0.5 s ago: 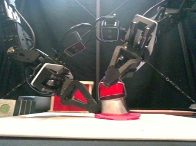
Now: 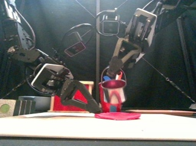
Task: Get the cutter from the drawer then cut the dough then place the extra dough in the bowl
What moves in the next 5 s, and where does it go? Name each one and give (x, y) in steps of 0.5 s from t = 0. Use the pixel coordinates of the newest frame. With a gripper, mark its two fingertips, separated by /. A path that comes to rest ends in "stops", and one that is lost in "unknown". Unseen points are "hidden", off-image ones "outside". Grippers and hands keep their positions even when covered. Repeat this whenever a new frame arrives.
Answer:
metal round cutter with handle: (114, 88) (126, 83) (138, 77) (144, 77) (151, 80) (152, 88) (151, 95) (150, 103) stops
robot's left gripper: (90, 102)/(87, 103) (90, 102)/(87, 103) (89, 100)/(86, 101) (87, 99)/(84, 100) (87, 99)/(84, 100) (88, 99)/(86, 99) (88, 100)/(84, 101) (87, 101)/(84, 102) (88, 100)/(85, 101) (93, 94)/(92, 94) (96, 85)/(94, 86)
robot's right gripper: (115, 68)/(114, 72) (130, 63)/(130, 65) (139, 62)/(138, 66) (141, 60)/(141, 64) (147, 65)/(148, 68) (143, 65)/(144, 69) (138, 72)/(139, 82) (140, 73)/(146, 96) (156, 63)/(161, 82) (146, 61)/(145, 71) (137, 71)/(136, 76)

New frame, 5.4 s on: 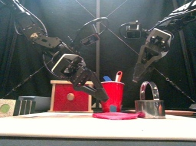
pink dough: (115, 116) (115, 116) (115, 116) (110, 116) (105, 115) (100, 107) (94, 73) (78, 63) (55, 74) (37, 82) hidden
robot's left gripper: (100, 89)/(96, 91) (104, 96)/(99, 100) (105, 104)/(99, 108) (101, 110)/(94, 114) (98, 112)/(93, 114) (90, 92)/(86, 92) (87, 60)/(85, 58) (71, 50)/(70, 48) (47, 53)/(46, 51) (34, 74)/(33, 74) (40, 78)/(41, 76)
robot's right gripper: (137, 72)/(136, 78) (135, 71)/(135, 78) (135, 72)/(135, 79) (134, 71)/(135, 79) (134, 71)/(135, 79) (136, 74)/(137, 81) (136, 74)/(137, 82) (136, 76)/(138, 83) (137, 77)/(139, 84) (135, 76)/(138, 84) (135, 76)/(137, 84)

